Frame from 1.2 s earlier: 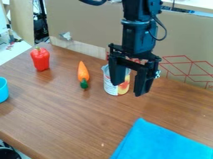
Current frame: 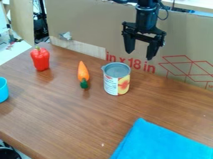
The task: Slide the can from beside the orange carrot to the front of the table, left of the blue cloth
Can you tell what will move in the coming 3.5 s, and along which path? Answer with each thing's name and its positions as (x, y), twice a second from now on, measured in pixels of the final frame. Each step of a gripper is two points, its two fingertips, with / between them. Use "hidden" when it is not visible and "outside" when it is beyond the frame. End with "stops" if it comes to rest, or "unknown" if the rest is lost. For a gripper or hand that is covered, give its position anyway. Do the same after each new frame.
peach can: (116, 79) (115, 82) (113, 84) (110, 90) (100, 106) (91, 122) (89, 129) (89, 132)
black robot gripper: (129, 53)/(149, 59) (122, 62)/(141, 69) (114, 72)/(134, 78) (107, 82)/(126, 88) (98, 96)/(119, 103) (88, 110)/(111, 118) (96, 101)/(118, 110) (105, 89)/(126, 98)

